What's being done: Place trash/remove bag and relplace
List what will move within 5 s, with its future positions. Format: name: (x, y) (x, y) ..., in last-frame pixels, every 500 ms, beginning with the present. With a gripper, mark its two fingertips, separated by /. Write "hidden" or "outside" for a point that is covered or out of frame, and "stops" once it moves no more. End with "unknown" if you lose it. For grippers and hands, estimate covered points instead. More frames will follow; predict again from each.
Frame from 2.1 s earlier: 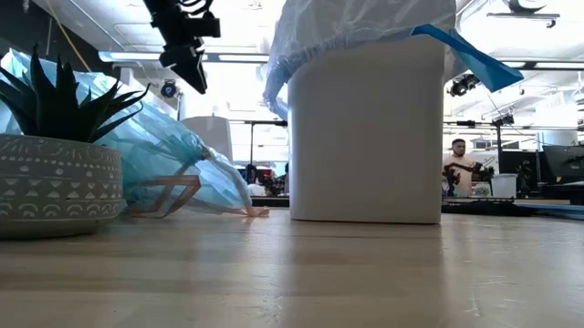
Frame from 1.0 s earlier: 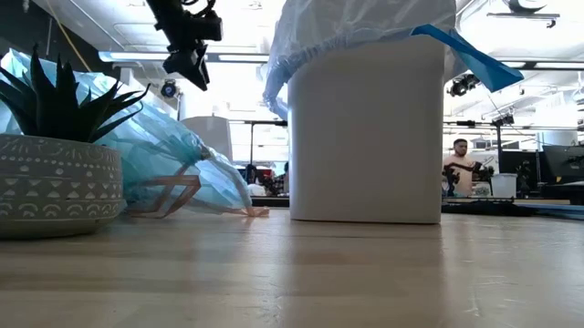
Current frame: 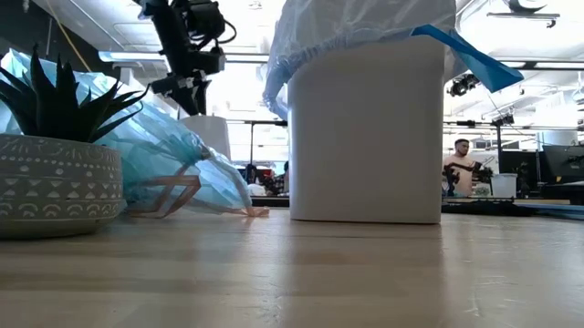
robot's left gripper: (203, 115)/(197, 119) (213, 77)/(210, 78) (208, 84)/(204, 83) (211, 83)/(207, 82) (211, 83)/(207, 82) (208, 89)/(204, 88) (210, 107)/(205, 107) (212, 106)/(207, 106) (212, 114)/(207, 113) stops

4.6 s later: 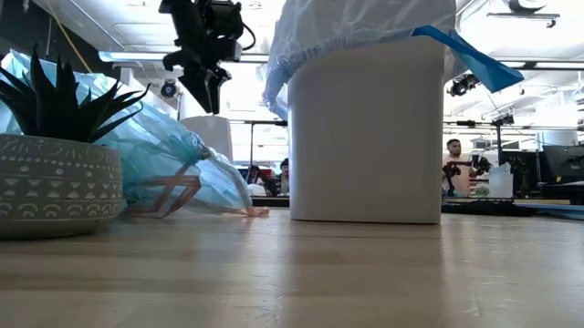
white swing lid: (206, 159) (207, 159) (208, 159) (207, 147) (217, 108) (226, 64) (234, 27) (231, 24) (230, 23) (252, 17) (274, 11)
tied light blue trash bag: (111, 144) (111, 144) (111, 144) (107, 139) (109, 128) (113, 135) (116, 143) stops
robot's left gripper: (214, 113)/(208, 112) (214, 120)/(208, 120) (215, 127)/(212, 128) (212, 121)/(211, 121) (226, 74)/(225, 74) (226, 21)/(226, 21) outside outside outside outside outside

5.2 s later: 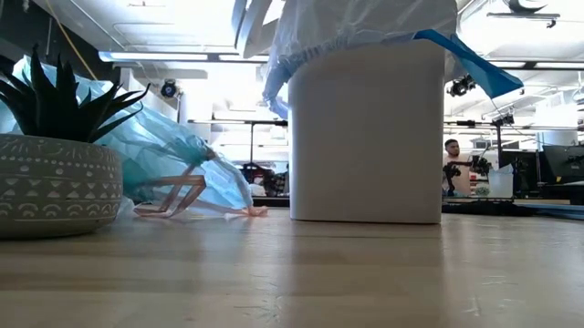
white trash bin with liner: (366, 109) (366, 109) (366, 109) (366, 109) (366, 109) (359, 109) (328, 108) (308, 108) (281, 108) (253, 106) (245, 105)
white swing lid: (283, 9) (279, 9) (276, 10) (274, 11) (274, 12) (272, 12) (264, 13) (250, 12) (246, 9) hidden hidden
tied light blue trash bag: (116, 143) (116, 143) (116, 143) (116, 143) (116, 143) (116, 143) (115, 143) (111, 143) (107, 143) (98, 139) (93, 138)
robot's right gripper: outside outside (500, 42)/(508, 47) (468, 69)/(478, 75) (467, 67)/(473, 80) (441, 66)/(449, 78) (393, 70)/(399, 80) (363, 81)/(367, 92) (335, 100)/(338, 112) (318, 98)/(320, 110) (318, 102)/(321, 114)

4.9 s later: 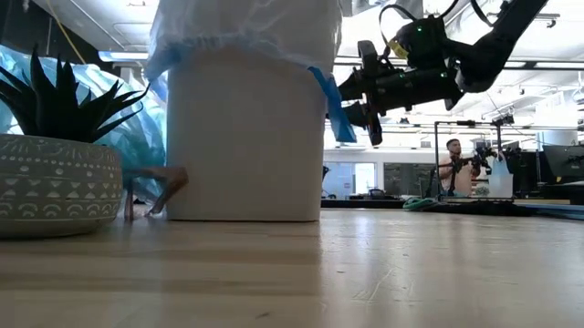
robot's left gripper: outside outside outside outside outside outside outside outside outside (215, 4)/outside outside
robot's right gripper: (318, 102)/(321, 114) (319, 96)/(321, 109) (356, 47)/(358, 60) (377, 39)/(379, 51) (377, 40)/(379, 52) (377, 41)/(380, 53) (377, 41)/(380, 53) (377, 40)/(380, 52) (376, 19)/(376, 33) (376, 16)/(376, 30) (376, 24)/(377, 36)

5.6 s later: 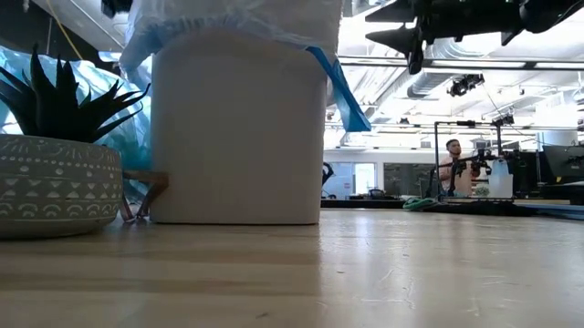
white trash bin with liner: (237, 102) (253, 102) (256, 102) (256, 102) (267, 102) (275, 102) (275, 102) (275, 102) (280, 102) (288, 103) (292, 103)
robot's left gripper: (170, 12)/outside (179, 20)/(185, 1) (172, 22)/(179, 3) (169, 20)/outside (187, 26)/(193, 4) (193, 19)/outside (194, 20)/outside (197, 20)/outside (205, 22)/outside stops
robot's right gripper: (365, 21)/(365, 35) (357, 13)/(356, 28) (357, 11)/(355, 26) (357, 8)/(355, 23) outside/(356, 9) outside outside outside outside outside outside

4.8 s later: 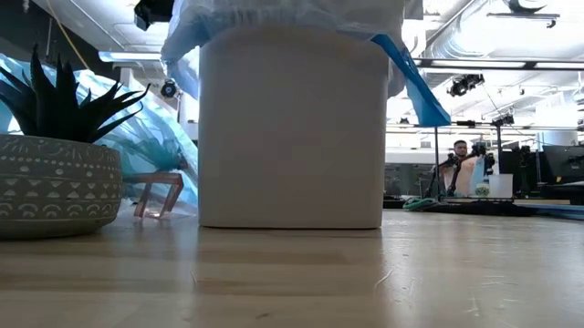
robot's left gripper: (204, 21)/outside (205, 19)/outside (205, 20)/outside (202, 18)/outside (198, 26)/(204, 7) outside outside outside outside (210, 55)/(215, 53) (226, 73)/(228, 67)
robot's right gripper: outside outside outside outside outside/(299, 5) outside/(302, 0) outside outside outside outside (354, 69)/(361, 77)

